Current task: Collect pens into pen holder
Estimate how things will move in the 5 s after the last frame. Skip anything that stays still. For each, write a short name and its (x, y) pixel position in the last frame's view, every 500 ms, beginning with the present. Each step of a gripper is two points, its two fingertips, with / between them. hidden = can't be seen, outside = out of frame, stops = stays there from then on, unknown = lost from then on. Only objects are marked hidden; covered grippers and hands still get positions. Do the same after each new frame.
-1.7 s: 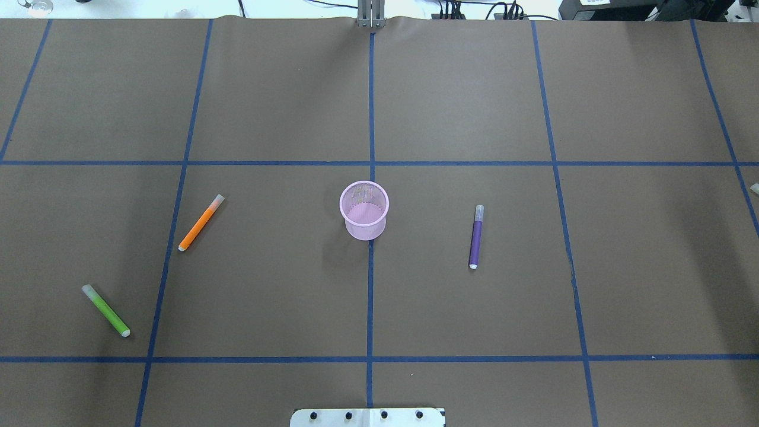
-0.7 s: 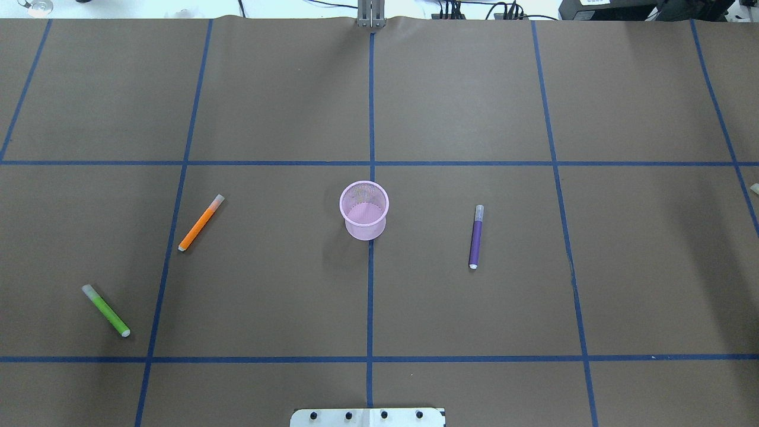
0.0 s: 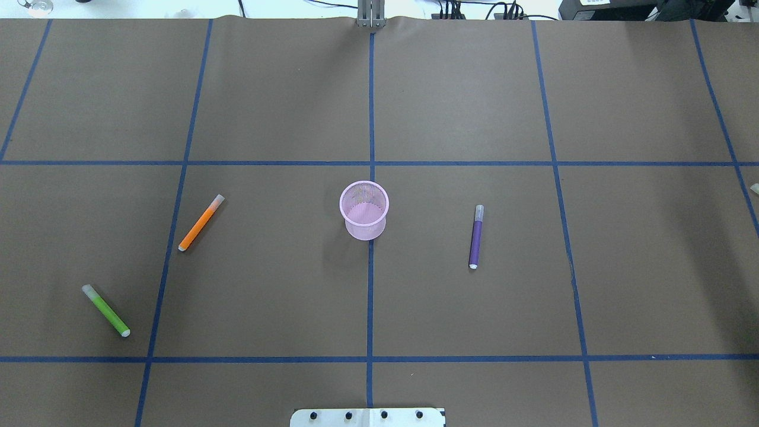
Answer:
green pen: (107, 311) (107, 311) (107, 311) (107, 311) (107, 311) (107, 311) (107, 311) (107, 311) (106, 312) (107, 306) (120, 256)
robot's left gripper: outside outside (12, 244)/(58, 215) (66, 289)/(110, 261) (73, 304)/(118, 277) (73, 307)/(117, 281) (75, 306)/(113, 283) (83, 303)/(108, 288) (89, 300)/(103, 292) (94, 298)/(101, 293) (98, 285)/(105, 281)

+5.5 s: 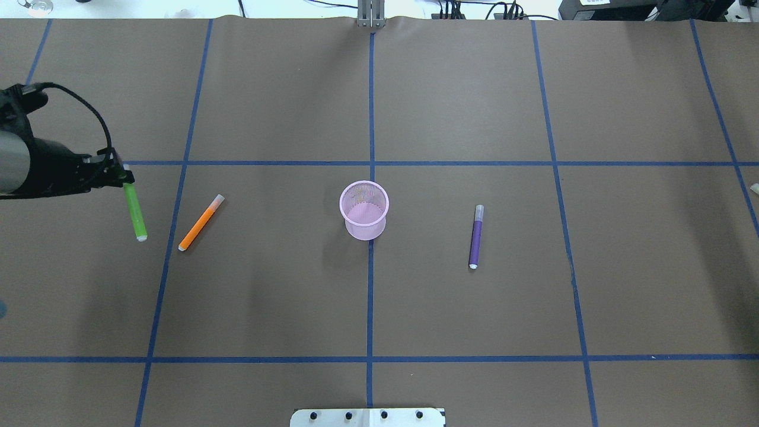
green pen: (134, 203) (183, 159) (232, 115) (282, 70) (305, 85) (328, 102) (341, 110) stops
robot's left gripper: (127, 181)/(134, 178) (200, 72)/(208, 69) (249, 21)/(257, 18) (273, 34)/(282, 32) (297, 60)/(305, 60) (328, 84)/(336, 84) (336, 84)/(344, 84) stops

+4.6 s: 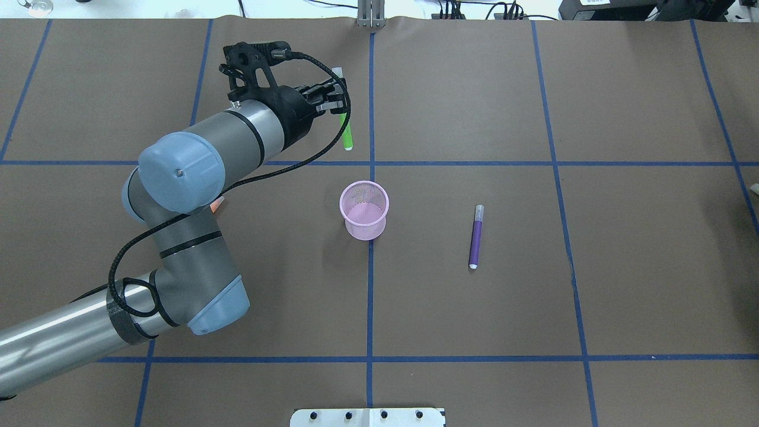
green pen: (343, 109) (342, 109) (342, 109) (350, 130) (360, 157) (365, 172) (365, 183) (364, 190) (364, 197) stops
yellow pen: (755, 189) (755, 189) (754, 190) hidden hidden hidden (757, 132) (732, 121) (694, 106) (627, 98) (502, 126)
robot's left gripper: (337, 83)/(345, 83) (337, 83)/(345, 83) (337, 83)/(345, 83) (338, 89)/(346, 89) (357, 131)/(365, 132) (364, 155)/(372, 156) (361, 161)/(369, 162) (361, 161)/(380, 164) (330, 158)/(374, 164) (248, 137)/(293, 139) (204, 141)/(246, 149)
robot's right gripper: outside outside outside outside outside outside outside (754, 148)/outside (720, 105)/(727, 106) (589, 84)/(597, 87) (478, 117)/(488, 119)

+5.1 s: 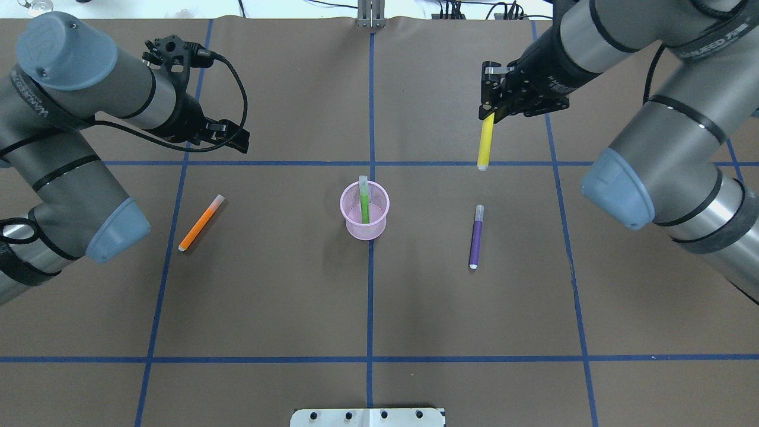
yellow pen: (487, 132) (422, 157) (394, 155) (382, 157) stops
robot's left gripper: (200, 144)/(242, 153) (188, 155)/(228, 165) (188, 157)/(228, 167) (189, 162)/(228, 172) (198, 182)/(235, 193) (196, 191)/(231, 201) (191, 198)/(223, 207) (194, 209)/(224, 219) (199, 214)/(224, 222) (205, 220)/(212, 222) (204, 220)/(211, 222)
robot's right gripper: (464, 123)/(473, 126) (413, 144)/(422, 147) (382, 141)/(391, 144) (376, 145)/(385, 146) stops

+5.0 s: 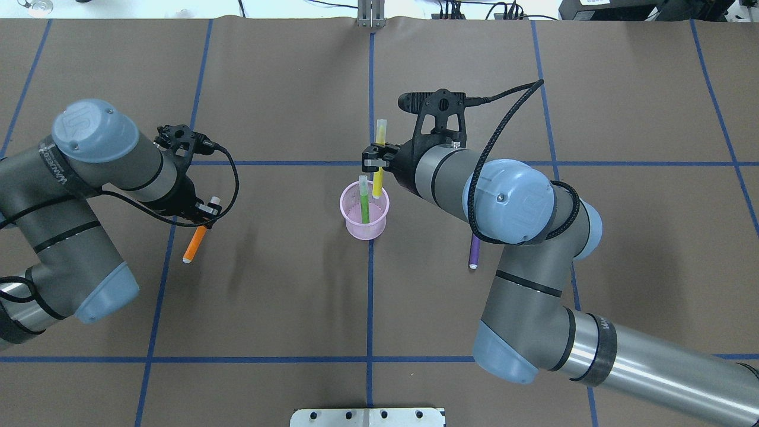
yellow pen: (379, 159) (374, 173) (369, 188) (364, 202) stops
orange pen: (202, 230) (206, 216) (210, 201) (214, 187) (257, 125) (289, 96) (310, 110) (330, 122) stops
robot's left gripper: (204, 221)/(211, 223) (199, 209)/(206, 211) (197, 206)/(205, 208) (216, 180)/(224, 182) (258, 114)/(266, 115) (293, 88)/(301, 88) (324, 104)/(331, 104) (329, 112)/(336, 111) stops
robot's right gripper: (373, 149)/(382, 148) (369, 164)/(378, 163) (362, 171)/(378, 169) (338, 166)/(385, 163) (386, 161)/(432, 164) (452, 179)/(497, 184) (467, 197)/(510, 206) (462, 213)/(504, 221) (461, 223)/(495, 230) (463, 229)/(490, 234) (467, 230)/(487, 234)

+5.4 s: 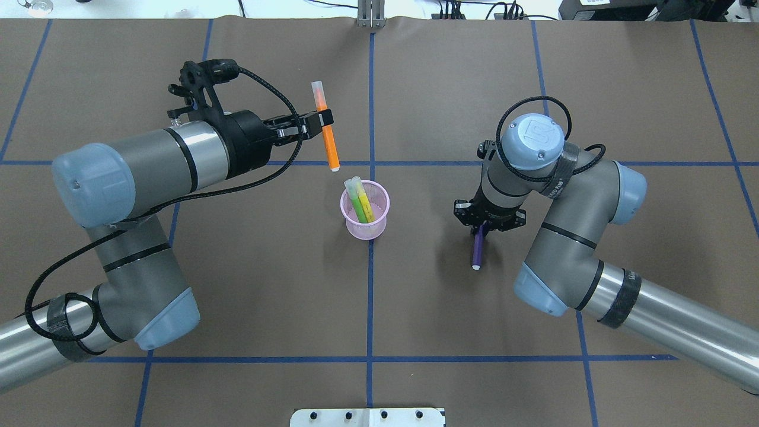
orange pen: (326, 126) (329, 127) (352, 145) (359, 148) (359, 157) (368, 176) (375, 194) (372, 198) (370, 202) stops
purple pen: (479, 238) (478, 228) (472, 183) (464, 148) (470, 118) (467, 95) (459, 78) (441, 82) (423, 86) (397, 117) (377, 145)
robot's left gripper: (326, 116)/(332, 115) (331, 119)/(338, 119) (350, 136)/(357, 136) (358, 137)/(364, 137) (357, 145)/(364, 145) (359, 153)/(366, 152) (352, 155)/(374, 155) (344, 139)/(381, 137) (267, 87)/(309, 82) (173, 70)/(220, 72) (146, 79)/(192, 83)
robot's right gripper: (473, 232)/(480, 233) (470, 213)/(478, 214) (465, 175)/(473, 177) (458, 140)/(467, 142) (464, 112)/(472, 113) (457, 76)/(466, 77) (458, 63)/(466, 64) (452, 54)/(460, 55) (420, 69)/(429, 70) (389, 115)/(398, 114) (362, 155)/(371, 153)

